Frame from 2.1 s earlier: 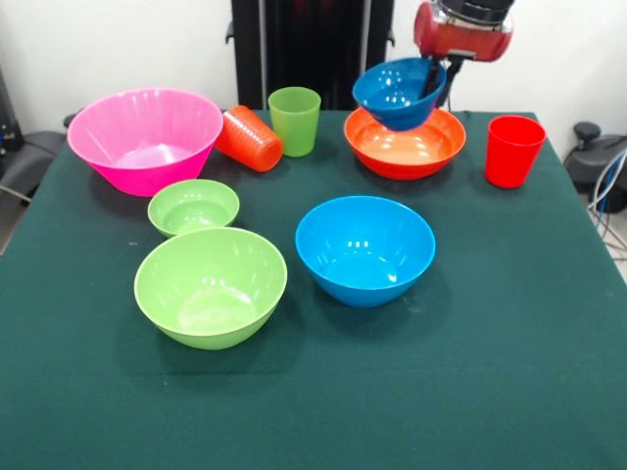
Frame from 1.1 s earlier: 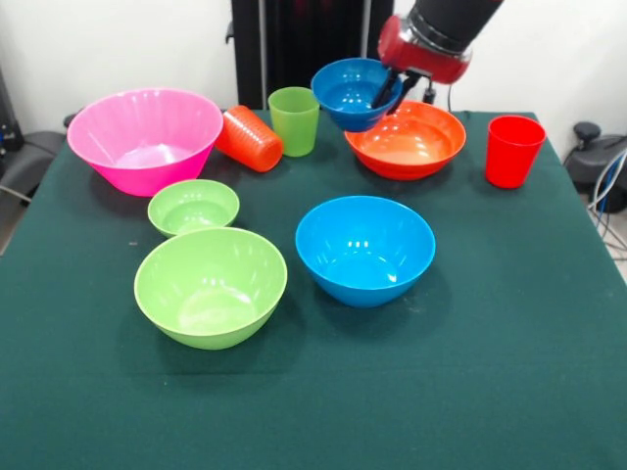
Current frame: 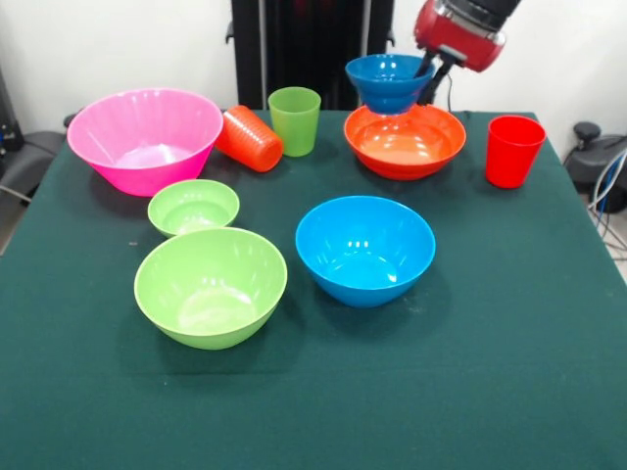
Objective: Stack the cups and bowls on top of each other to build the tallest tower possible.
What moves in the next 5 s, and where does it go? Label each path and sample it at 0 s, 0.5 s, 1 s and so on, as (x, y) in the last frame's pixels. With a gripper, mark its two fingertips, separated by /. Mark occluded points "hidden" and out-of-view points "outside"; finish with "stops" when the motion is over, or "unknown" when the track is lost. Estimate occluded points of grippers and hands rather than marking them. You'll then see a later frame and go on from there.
small blue bowl: (390, 83) (397, 78) (380, 100) (370, 107) (378, 106) (395, 102) (402, 114) (398, 129) stops
gripper: (415, 102)/(415, 102) (423, 96)/(423, 96) (406, 118)/(406, 118) (391, 129)/(391, 129) (396, 122)/(396, 122) (418, 120)/(418, 120) (426, 130)/(426, 130) (421, 146)/(421, 146) stops

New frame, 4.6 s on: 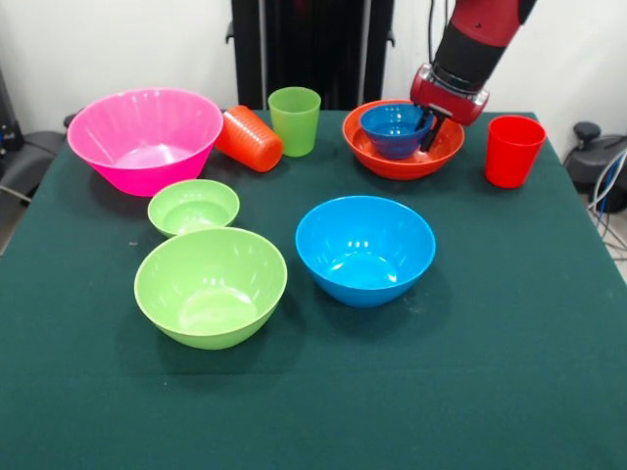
gripper: (419, 148)/(419, 148) (419, 148)/(419, 148) (424, 150)/(413, 145) (428, 154)/(404, 142) (430, 154)/(406, 142) (446, 147)/(421, 136) (474, 128)/(447, 118) (492, 112)/(464, 101) (516, 114)/(487, 105) (525, 118)/(496, 109) (529, 130)/(499, 121)

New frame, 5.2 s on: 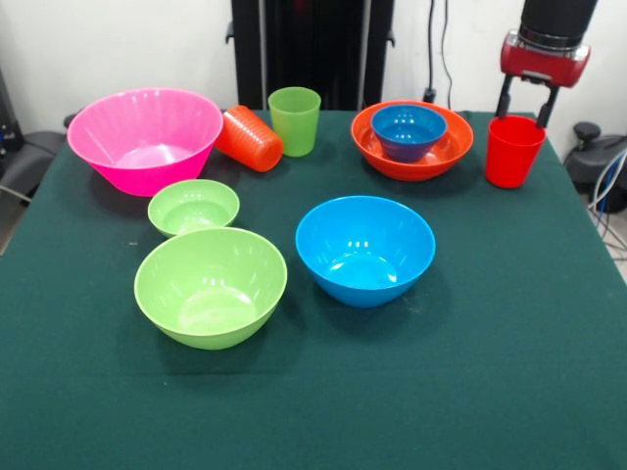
gripper: (536, 126)/(507, 118) (540, 124)/(510, 117) (539, 126)/(510, 118) (539, 126)/(510, 119) (541, 127)/(511, 119) (549, 129)/(519, 122) (555, 134)/(525, 128) (556, 139)/(526, 134) stops

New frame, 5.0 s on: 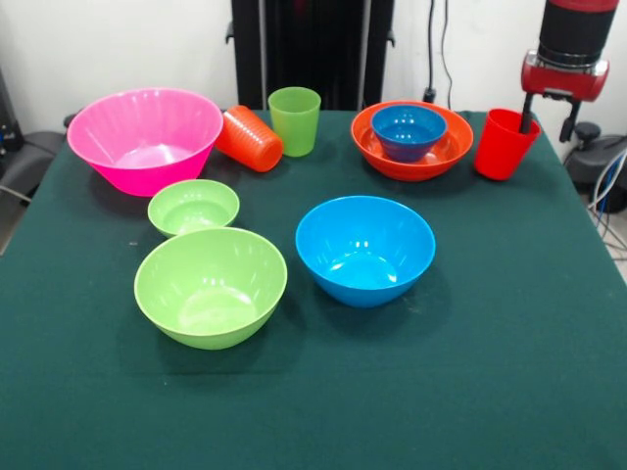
small blue bowl: (409, 132) (409, 132) (409, 132) (407, 132) (393, 128) stops
orange bowl: (411, 141) (411, 141) (411, 141) (409, 140) (393, 136) stops
red cup: (505, 143) (504, 143) (501, 145) (496, 146) (477, 143) (482, 146) (503, 138) (505, 123) (490, 118) (488, 117) (476, 108)
gripper: (560, 140)/(530, 134) (555, 143)/(526, 137) (537, 151)/(508, 143) (518, 151)/(501, 146) (499, 153)/(499, 153) (505, 156)/(505, 156) (533, 148)/(533, 148) (529, 135)/(529, 135) (511, 134)/(511, 134) (511, 132)/(511, 132) (499, 123)/(499, 123)

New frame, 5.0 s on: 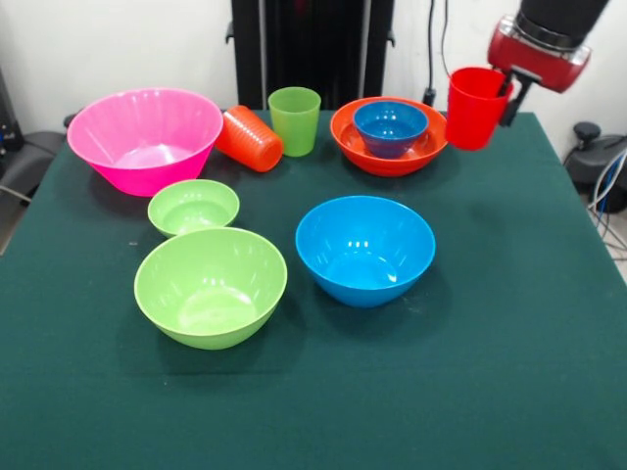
red cup: (476, 108) (413, 90) (355, 82) (347, 88) (362, 92) (377, 86) (386, 80) (391, 86) (395, 94) (392, 94) (387, 92)
gripper: (500, 124)/(500, 124) (437, 106)/(437, 106) (372, 98)/(372, 98) (368, 105)/(368, 105) (379, 110)/(379, 110) (401, 99)/(401, 99) (409, 89)/(409, 89) (412, 98)/(412, 98) (419, 105)/(419, 105) (415, 105)/(415, 105) (409, 102)/(409, 102)

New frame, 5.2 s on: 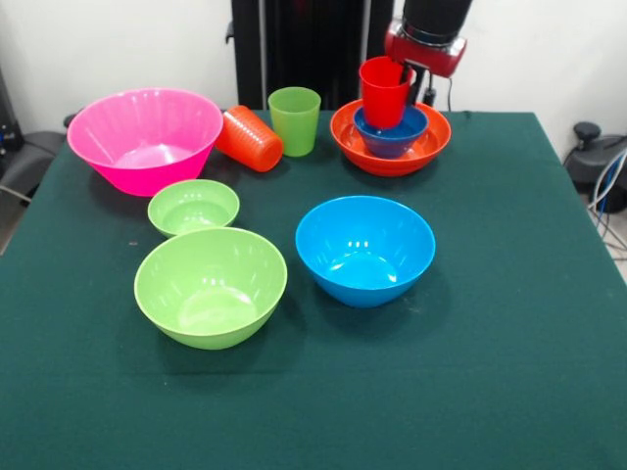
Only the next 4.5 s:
red cup: (385, 91) (385, 101) (384, 110) (383, 110) (389, 117) stops
gripper: (406, 102)/(406, 102) (407, 110)/(407, 110) (406, 118)/(406, 118) (406, 119)/(406, 119) (416, 123)/(392, 115) (418, 124)/(391, 115) (419, 124)/(392, 115) (434, 112)/(405, 104) (439, 99)/(410, 91) (452, 97)/(422, 90)

